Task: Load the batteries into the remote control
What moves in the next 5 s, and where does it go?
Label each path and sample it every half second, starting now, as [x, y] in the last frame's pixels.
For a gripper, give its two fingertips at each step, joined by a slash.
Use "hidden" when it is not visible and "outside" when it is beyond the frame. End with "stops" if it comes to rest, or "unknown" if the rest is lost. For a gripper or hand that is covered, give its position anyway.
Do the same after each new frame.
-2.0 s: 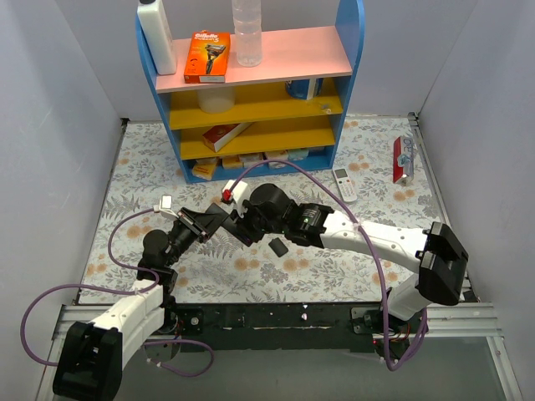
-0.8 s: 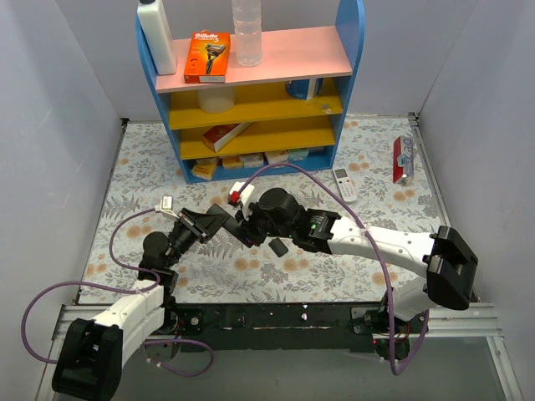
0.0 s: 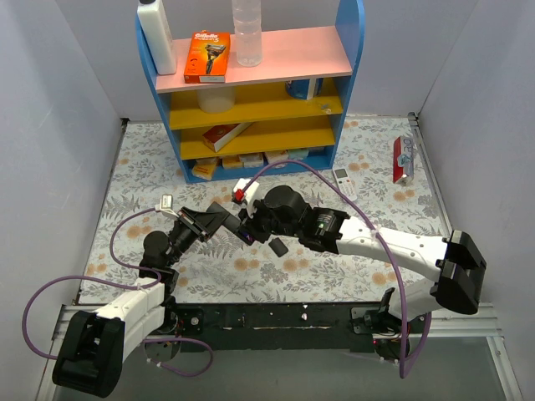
robot's right gripper: [239, 227]/[240, 226] [239, 229]/[240, 227] [238, 231]/[239, 229] [238, 232]/[238, 232] [239, 233]/[239, 233] [256, 221]/[262, 214] [295, 222]/[299, 219] [289, 225]/[295, 221] [289, 223]/[292, 221] [292, 226]/[293, 225] [270, 222]/[271, 221]

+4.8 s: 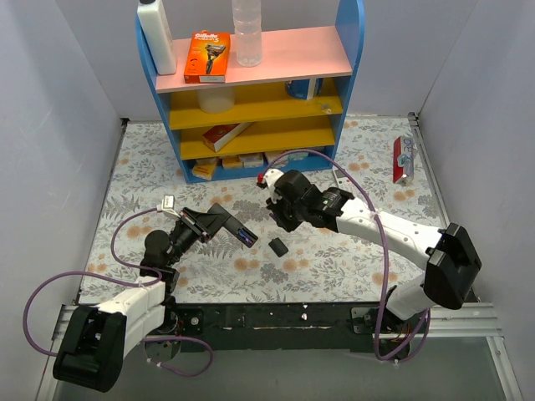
robot's right gripper: [278, 223]/[279, 222] [258, 228]/[259, 227] [254, 238]/[254, 237] [255, 237]/[255, 236] [253, 236]/[254, 235] [251, 237]/[254, 233] [247, 237]/[253, 227] [253, 231]/[260, 216] [266, 253]/[265, 241] [255, 250]/[254, 243] [254, 248]/[253, 243]

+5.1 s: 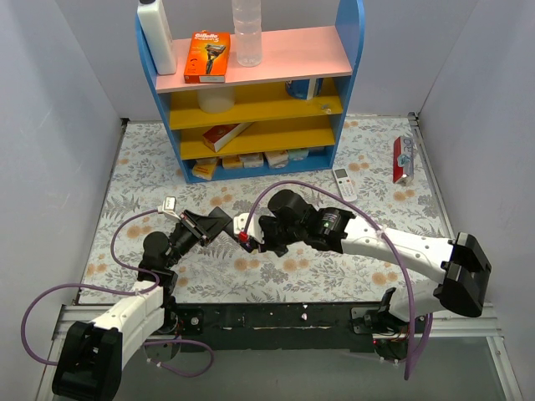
black remote control: [233, 230] [233, 230] [229, 228] [229, 229] [233, 234] [228, 237] [226, 240] [226, 240] [230, 237] [233, 232] [233, 228]
purple battery: [244, 242] [244, 242] [239, 241] [240, 241] [244, 247] [240, 250] [237, 252] [238, 252] [241, 249] [244, 244] [245, 241]
purple battery: hidden [247, 240] [242, 239] [242, 239] [246, 244] [243, 247] [240, 249] [241, 249] [244, 246] [247, 241] [247, 238]
robot's left gripper: [230, 219]/[230, 217] [230, 219]/[230, 218] [227, 217]/[227, 216] [226, 218]/[227, 217] [228, 223]/[229, 222] [224, 227]/[225, 226] [221, 230]/[223, 229] [222, 231]/[223, 229] [224, 227]/[225, 226] [227, 222]/[228, 220] [227, 218]/[227, 216]
robot's right gripper: [254, 247]/[253, 243] [253, 245]/[253, 244] [250, 243]/[250, 243] [250, 243]/[250, 243] [257, 239]/[262, 231] [274, 244]/[290, 228] [280, 259]/[295, 246] [274, 254]/[286, 244] [280, 252]/[288, 245] [275, 238]/[282, 231] [249, 231]/[256, 222]

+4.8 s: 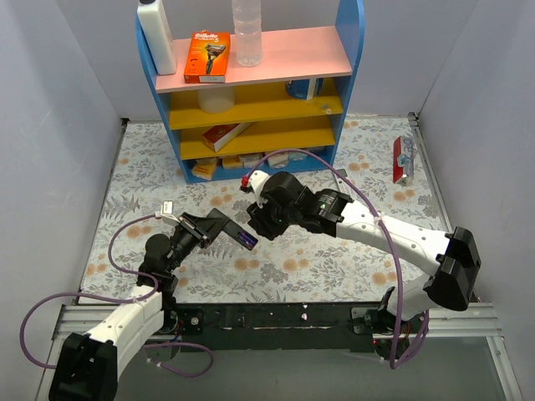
robot's right gripper: [257, 231]/[264, 222] [247, 242]/[254, 233] [247, 243]/[253, 234] [245, 242]/[251, 233] [245, 242]/[251, 232] [244, 241]/[251, 232] [242, 242]/[251, 229] [238, 240]/[250, 221] [258, 249]/[260, 226] [260, 258]/[254, 238] [258, 261]/[251, 242]

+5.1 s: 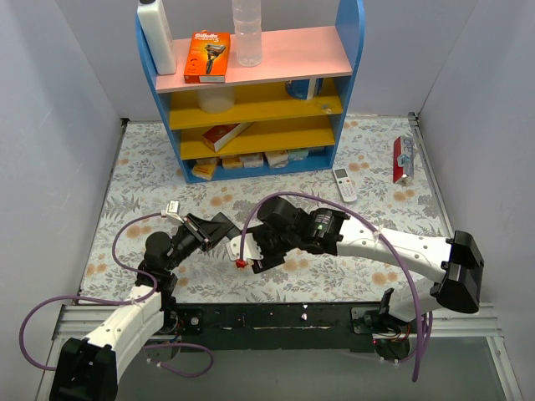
black remote control: [238, 233] [238, 232] [238, 233] [235, 231] [232, 229] [232, 229] [236, 228] [218, 216] [200, 225] [191, 231] [191, 231]
black battery cover: hidden hidden hidden hidden hidden hidden hidden [228, 234] [204, 241] [197, 244] [198, 243]
robot's left gripper: [232, 225]/[233, 223] [233, 224]/[233, 223] [232, 225]/[233, 223] [229, 223]/[230, 221] [227, 219]/[228, 218] [227, 219]/[227, 218] [232, 219]/[233, 217] [214, 205]/[217, 203] [187, 218]/[191, 218] [184, 214]/[212, 215] [173, 197]/[204, 193]
robot's right gripper: [257, 261]/[251, 243] [255, 261]/[249, 243] [253, 259]/[248, 245] [250, 256]/[247, 245] [246, 252]/[244, 241] [245, 251]/[243, 238] [250, 258]/[251, 231] [285, 231]/[304, 208] [297, 226]/[321, 210] [302, 228]/[327, 216] [326, 202]/[351, 201]

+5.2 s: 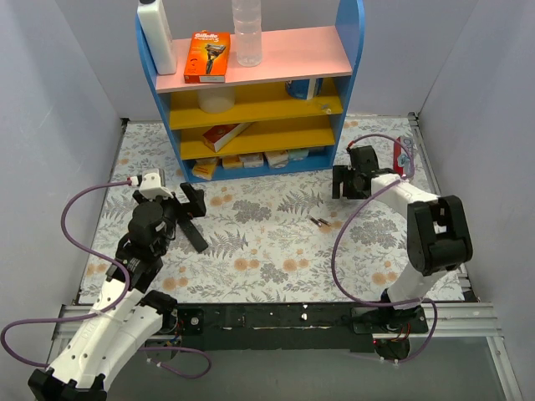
white remote control: [344, 185] [343, 187] [339, 199] [293, 208] [273, 221] [268, 225] [264, 228] [260, 231] [257, 231] [254, 233] [251, 232]
robot's left gripper: [171, 194]/[202, 190] [174, 194]/[204, 190] [193, 192]/[221, 194] [221, 199]/[239, 204] [241, 206]/[250, 212] [256, 211]/[263, 219] [258, 214]/[262, 221] [255, 215]/[260, 215] [247, 220]/[254, 216] [246, 222]/[252, 217] [238, 215]/[251, 211]
robot's right gripper: [335, 195]/[358, 195] [340, 190]/[353, 189] [332, 204]/[345, 203] [288, 216]/[296, 212] [270, 230]/[274, 224] [262, 239]/[265, 232] [258, 243]/[260, 236] [259, 242]/[264, 233] [254, 244]/[264, 229] [256, 241]/[259, 236] [254, 239]/[256, 237]

